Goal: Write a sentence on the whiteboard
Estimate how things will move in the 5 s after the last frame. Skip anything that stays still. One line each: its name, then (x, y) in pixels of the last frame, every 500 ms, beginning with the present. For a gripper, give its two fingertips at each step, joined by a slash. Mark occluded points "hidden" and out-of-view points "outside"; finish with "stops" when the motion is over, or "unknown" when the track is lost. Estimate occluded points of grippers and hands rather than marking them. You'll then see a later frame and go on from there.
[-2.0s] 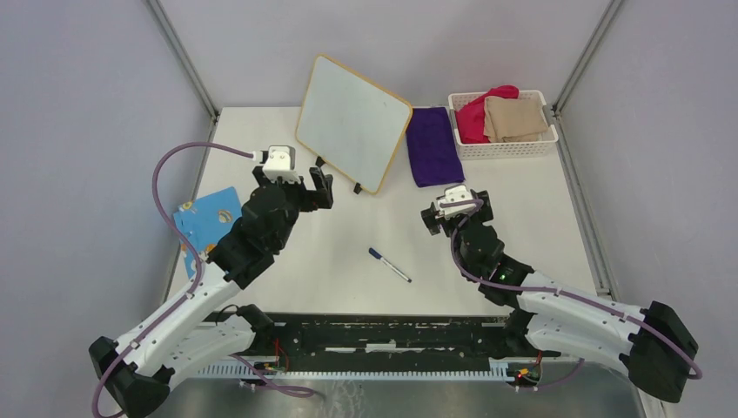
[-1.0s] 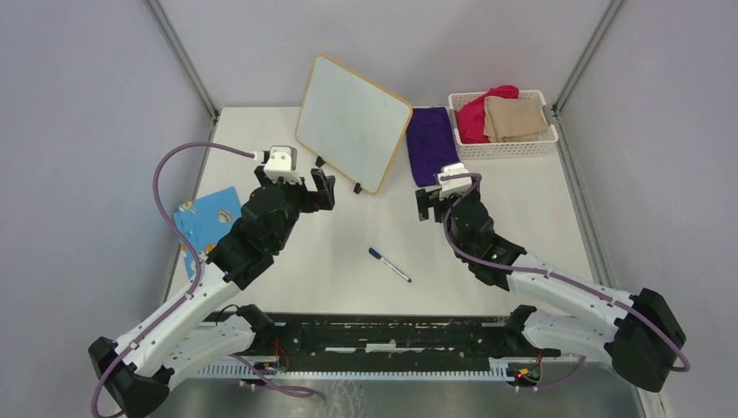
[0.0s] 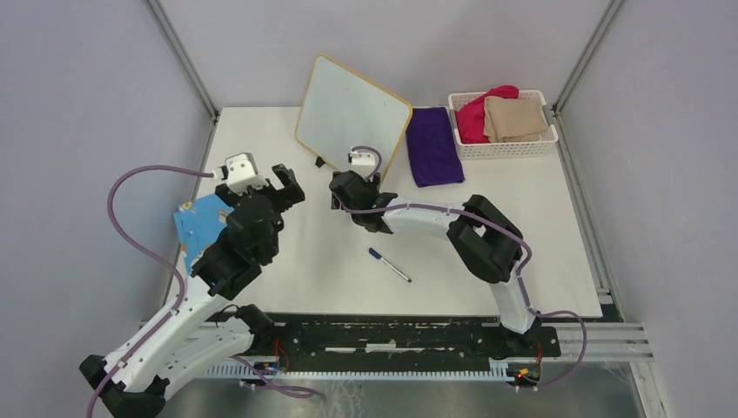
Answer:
yellow-framed whiteboard: (354, 124) (354, 124) (355, 123) (358, 121) (361, 121) (364, 123) (377, 138) (389, 163) (397, 175) stops
purple cloth: (434, 147) (434, 147) (434, 147) (434, 147) (434, 147) (434, 147) (441, 152) (446, 161) stops
robot's left gripper: (254, 182)/(289, 170) (251, 183)/(285, 169) (251, 183)/(285, 169) (253, 183)/(287, 169) (255, 184)/(289, 170) (257, 184)/(291, 171) (258, 184)/(292, 171) (266, 184)/(300, 173) (277, 184)/(312, 176) (287, 185)/(322, 180) (291, 173)/(327, 169)
robot's right gripper: (340, 193)/(364, 193) (340, 190)/(363, 193) (347, 185)/(365, 188) (368, 184)/(383, 187) (383, 184)/(398, 186) (390, 182)/(394, 182) (408, 198)/(408, 198) (426, 225)/(426, 225) (439, 233)/(439, 233) (437, 238)/(451, 233) (441, 234)/(458, 229)

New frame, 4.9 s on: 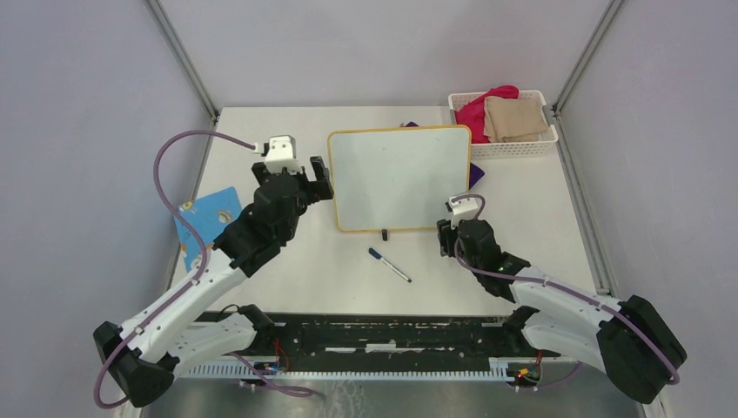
robot's left gripper: (290, 173)/(326, 169) (280, 173)/(311, 166) (308, 182)/(330, 174) (317, 185)/(337, 176) (324, 183)/(343, 175) (329, 183)/(346, 177) (338, 187)/(354, 182) (351, 190)/(368, 187) (349, 195)/(369, 190) (326, 188)/(350, 183) (287, 171)/(317, 167)
robot's right gripper: (439, 234)/(456, 228) (443, 235)/(460, 230) (441, 238)/(458, 234) (437, 238)/(455, 235) (434, 232)/(448, 230) (437, 231)/(445, 230) (438, 231)/(443, 230) (439, 231)/(442, 230) (437, 232)/(443, 230) (432, 228)/(449, 224) (417, 257)/(429, 246)

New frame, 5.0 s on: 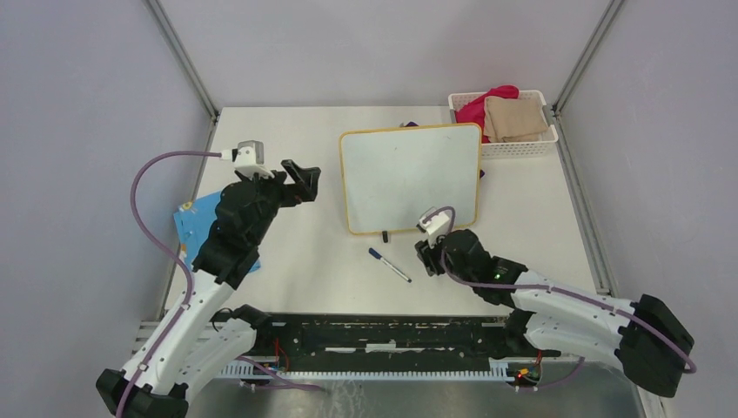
white marker pen: (391, 266) (391, 266) (391, 266) (389, 267) (389, 268) (395, 264) (399, 249) (399, 241) (399, 234) stops
blue marker cap: (375, 253) (375, 253) (375, 253) (373, 255) (372, 256) (379, 252) (383, 235) (384, 224) (386, 214) (387, 209) (390, 209)
robot's left gripper: (287, 172)/(317, 168) (296, 174)/(326, 172) (298, 174)/(328, 173) (300, 175)/(330, 174) (299, 175)/(329, 174) (300, 176)/(330, 176) (301, 177)/(331, 177) (350, 182)/(369, 198) (382, 202)/(392, 218) (390, 206)/(395, 213) (393, 208)/(397, 214)
robot's right gripper: (419, 254)/(432, 243) (394, 270)/(403, 257) (394, 276)/(401, 265) (395, 274)/(398, 269) (397, 272)/(398, 271) (405, 271)/(406, 270) (406, 259)/(407, 257) (407, 242)/(408, 241) (400, 238)/(401, 237) stops

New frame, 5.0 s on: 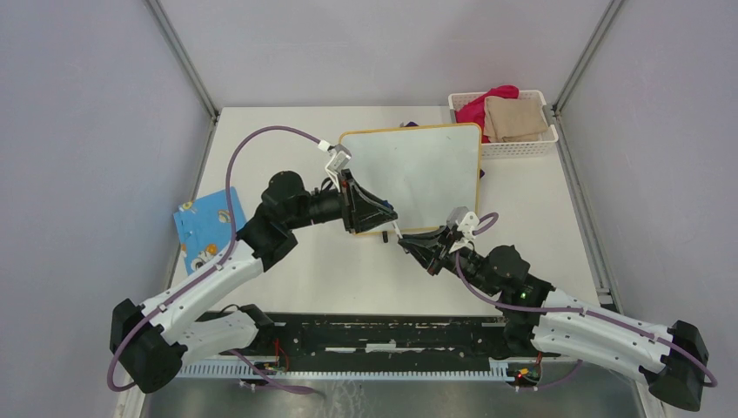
white marker pen: (399, 232) (394, 230) (389, 238) (385, 245) (386, 246) (389, 248) (395, 248) (416, 233) stops
blue marker cap: (390, 209) (387, 209) (379, 214) (372, 218) (373, 219) (373, 221) (361, 207) hidden (306, 214) stops
robot's left gripper: (394, 208)/(397, 215) (394, 211)/(394, 211) (386, 219)/(386, 219) (380, 222)/(380, 222) (379, 223)/(379, 223) (379, 222)/(379, 222) (365, 202)/(365, 202) (321, 202)/(321, 202) (304, 213)/(304, 213) stops
robot's right gripper: (399, 239)/(400, 238) (392, 248)/(401, 231) (377, 248)/(382, 225) (376, 241)/(377, 227) (373, 238)/(373, 237) (377, 240)/(377, 240) (386, 242)/(386, 242) (415, 227)/(415, 227) stops

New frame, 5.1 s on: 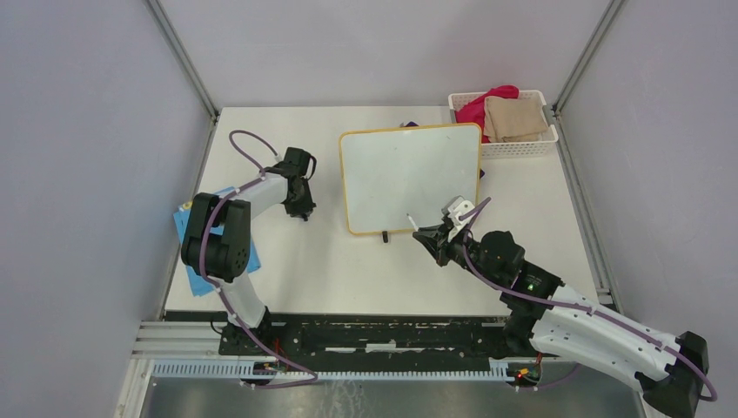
white marker pen: (421, 232) (421, 233) (420, 231) (418, 226) (409, 235) (407, 244) (407, 244) (407, 243) (404, 238) (389, 208) (366, 151)
robot's left gripper: (303, 215)/(307, 214) (295, 215)/(310, 210) (288, 163)/(317, 156) (319, 147)/(343, 146) (373, 186)/(381, 211) (379, 211)/(383, 236) (384, 223)/(384, 241) (386, 233)/(386, 240) (387, 234)/(387, 236) (374, 202)/(374, 203) (330, 149)/(331, 150)
robot's right gripper: (416, 231)/(416, 231) (416, 233)/(416, 233) (416, 226)/(416, 226) (414, 220)/(414, 219) (398, 233)/(398, 233) (388, 241)/(388, 241) (388, 243)/(388, 243) (388, 243)/(388, 243) (387, 248)/(389, 236) (410, 236)/(421, 208) (391, 219)/(403, 197)

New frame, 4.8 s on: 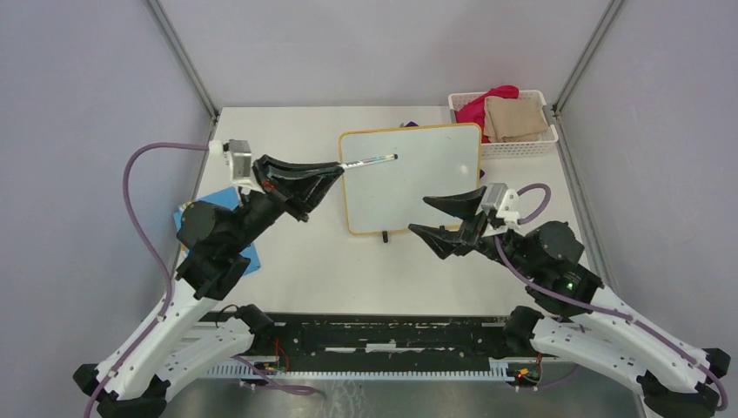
white marker pen: (366, 162) (366, 127) (380, 149) (389, 162) (395, 164) (398, 163) (399, 163) (399, 163) (399, 163) (402, 160) (436, 142)
robot's left gripper: (342, 163)/(343, 165) (334, 133)/(334, 135) (347, 147)/(347, 149) (362, 159)/(362, 161) (367, 160)/(367, 162) (368, 158)/(368, 159) (371, 157)/(371, 159) (371, 156)/(371, 157) (371, 156)/(371, 157) (370, 151)/(374, 168) (313, 152)/(337, 166)
robot's right gripper: (408, 223)/(421, 198) (378, 201)/(382, 173) (404, 196)/(401, 162) (403, 186)/(401, 155) (391, 169)/(392, 149) (390, 163)/(392, 150) (396, 160)/(397, 151) (396, 160)/(397, 153) (396, 158)/(397, 155) (400, 157)/(401, 154) (444, 133)/(447, 131)

